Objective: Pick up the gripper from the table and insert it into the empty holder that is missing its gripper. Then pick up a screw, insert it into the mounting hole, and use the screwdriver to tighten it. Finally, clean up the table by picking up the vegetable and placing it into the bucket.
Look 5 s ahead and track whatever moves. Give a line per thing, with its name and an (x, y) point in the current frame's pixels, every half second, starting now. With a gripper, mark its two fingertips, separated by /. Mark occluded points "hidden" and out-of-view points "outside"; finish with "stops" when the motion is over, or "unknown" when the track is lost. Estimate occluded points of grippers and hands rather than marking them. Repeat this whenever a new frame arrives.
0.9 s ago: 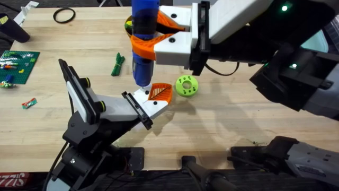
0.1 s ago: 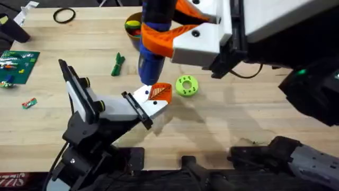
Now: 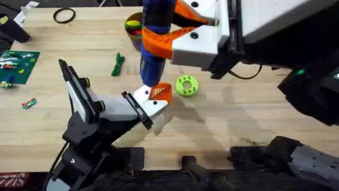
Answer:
blue electric screwdriver: (157, 34) (149, 37) (146, 39) stops
right gripper: (142, 28)/(157, 0) (136, 35)/(148, 8) (133, 36)/(145, 11) (132, 38)/(143, 13) (131, 38)/(143, 13) (131, 35)/(144, 10) (131, 37)/(144, 12) stops

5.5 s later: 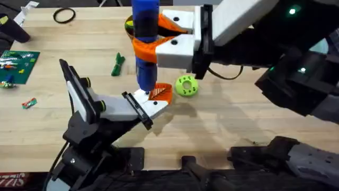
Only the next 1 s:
blue electric screwdriver: (146, 41) (144, 43) (165, 8)
right gripper: (133, 40)/(144, 15) (131, 43)/(141, 18) (168, 0)/(181, 0)

